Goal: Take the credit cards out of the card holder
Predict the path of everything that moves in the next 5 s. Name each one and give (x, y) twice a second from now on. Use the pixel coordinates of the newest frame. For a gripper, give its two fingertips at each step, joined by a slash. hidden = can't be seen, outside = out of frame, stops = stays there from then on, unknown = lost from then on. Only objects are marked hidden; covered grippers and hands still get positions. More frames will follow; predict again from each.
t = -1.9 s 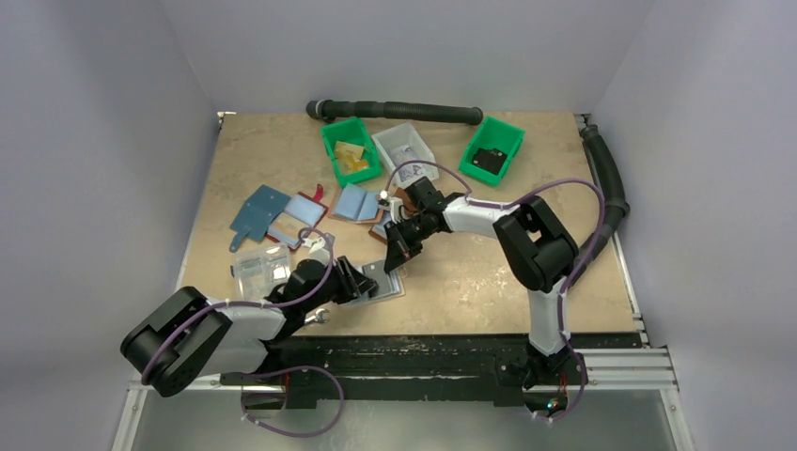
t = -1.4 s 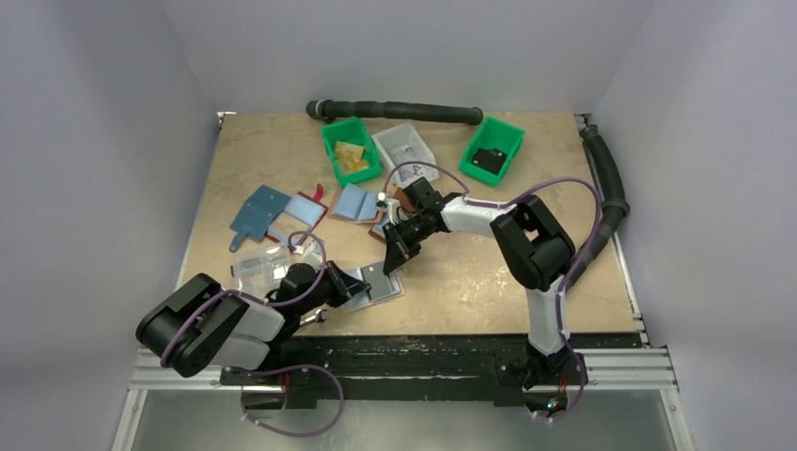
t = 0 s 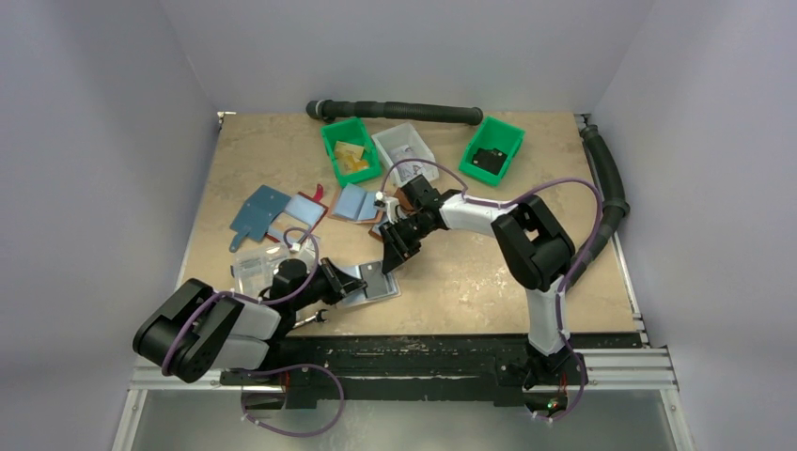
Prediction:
robot's right gripper: (383, 271)/(388, 268) (396, 269)/(401, 256) (402, 275)/(400, 257) (403, 292)/(399, 282) stops

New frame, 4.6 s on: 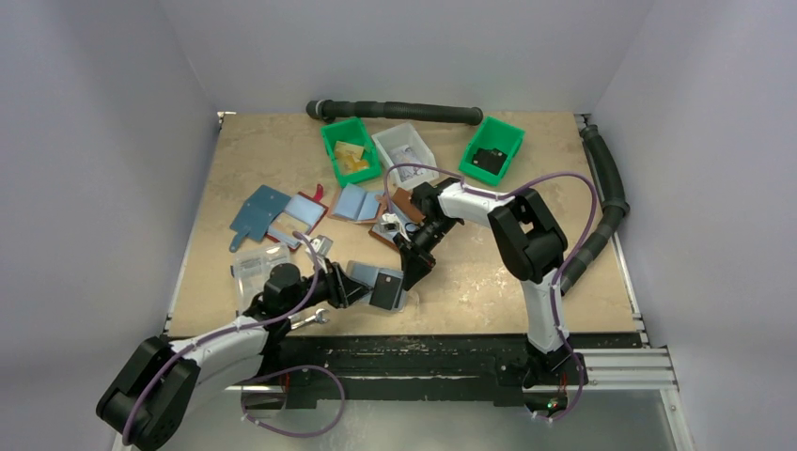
robot's left gripper: (367, 285)/(372, 288) (369, 285)/(375, 287) (369, 285)/(372, 285) (361, 278)/(369, 280) (369, 287)/(378, 290) (376, 287)/(379, 288) (371, 285)/(373, 285) (367, 267)/(378, 272) (376, 281)/(384, 285) (379, 287)/(384, 289) (383, 293)/(383, 293)

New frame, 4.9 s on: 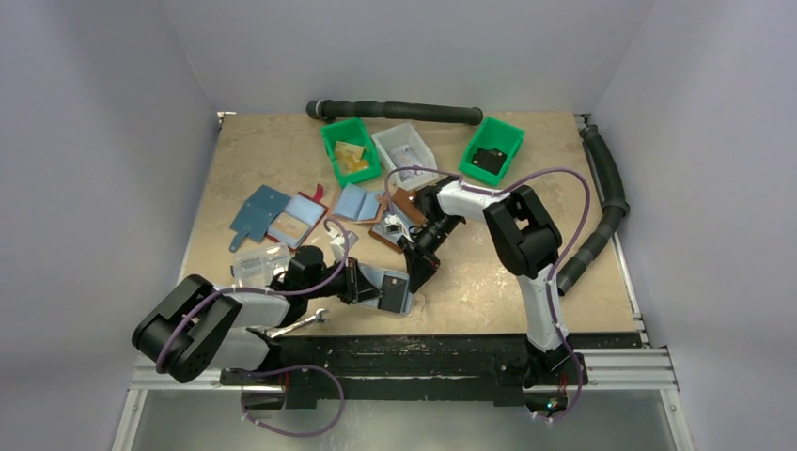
black credit card: (392, 294) (386, 293) (385, 293) (385, 293) (384, 292) (376, 287) (374, 285) stops
robot's left gripper: (383, 293)/(383, 293) (375, 290)/(375, 290) (374, 290)/(374, 290) (373, 290)/(373, 290) (372, 289)/(372, 289) (368, 284)/(368, 284) (365, 282)/(365, 282) (363, 279)/(363, 279) (361, 270)/(361, 270) (355, 279)/(363, 278) (348, 289)/(359, 287)
robot's right gripper: (410, 291)/(409, 290) (407, 290)/(406, 288) (407, 290)/(405, 288) (406, 290)/(405, 288) (406, 290)/(405, 289) (408, 290)/(407, 289) (409, 289)/(408, 288) (413, 287)/(412, 284) (421, 272)/(422, 261) (420, 263)/(419, 251) (387, 282)/(387, 281)

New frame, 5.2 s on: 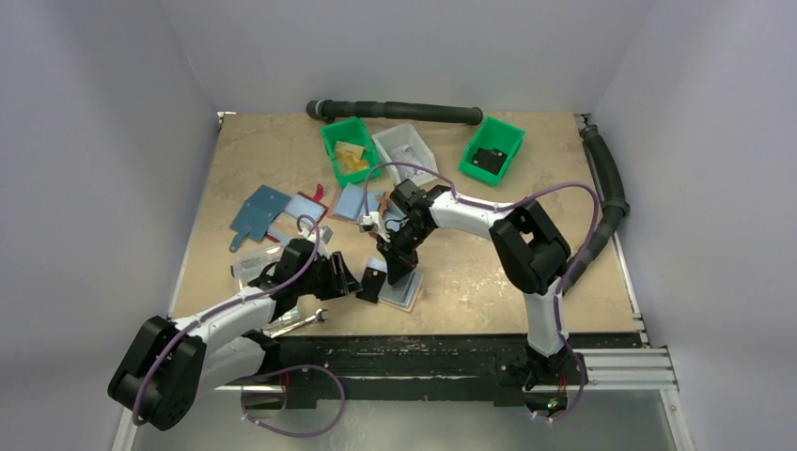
black credit card: (371, 284) (373, 284) (374, 284) (374, 284) (373, 283) (374, 268) (386, 262) (398, 262) (401, 261) (403, 257) (435, 216)
robot's left gripper: (351, 289)/(361, 287) (350, 291)/(359, 289) (354, 294)/(362, 291) (361, 295)/(365, 293) (362, 294)/(362, 294) (363, 278)/(363, 278) (374, 270)/(374, 270) (387, 273)/(387, 273) (388, 272)/(388, 272) (373, 266)/(385, 268) (354, 223)/(382, 230)
robot's right gripper: (389, 283)/(389, 282) (390, 282)/(390, 281) (390, 281)/(390, 280) (390, 281)/(390, 280) (391, 283)/(391, 281) (404, 273)/(402, 263) (412, 255)/(411, 244) (410, 252)/(409, 243) (410, 251)/(410, 251) (411, 250)/(411, 250) (443, 217)/(443, 217)

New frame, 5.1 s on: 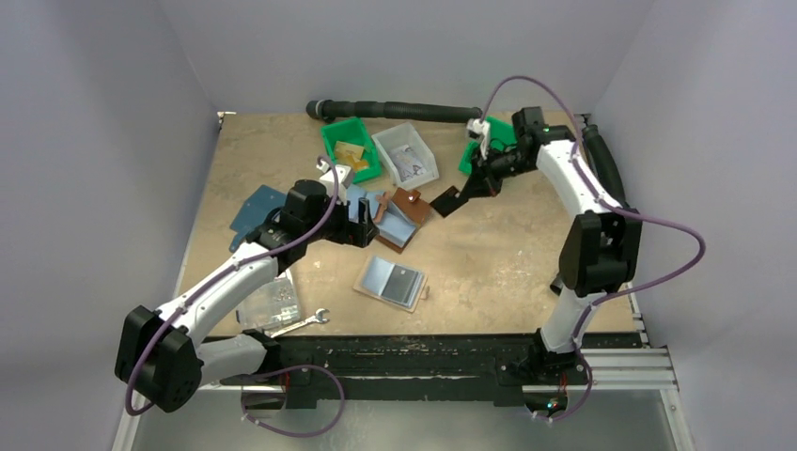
black credit card: (447, 201) (471, 173) (488, 155) (491, 153) (491, 155) stops
robot's left gripper: (349, 223)/(378, 231) (331, 223)/(361, 233) (329, 224)/(359, 234) (328, 224)/(358, 233) (327, 224)/(357, 233) (327, 224)/(357, 233) (327, 224)/(357, 233) (327, 225)/(356, 233) (326, 223)/(355, 230) (310, 216)/(343, 220) (331, 225)/(359, 229)
robot's right gripper: (460, 196)/(460, 196) (495, 145)/(495, 145) (501, 141)/(501, 141) (497, 146)/(497, 146) (495, 149)/(495, 149) (493, 151)/(493, 151) (493, 148)/(494, 148) (495, 148)/(499, 147) (498, 144)/(510, 139) (495, 148)/(509, 142) (484, 175)/(497, 164)

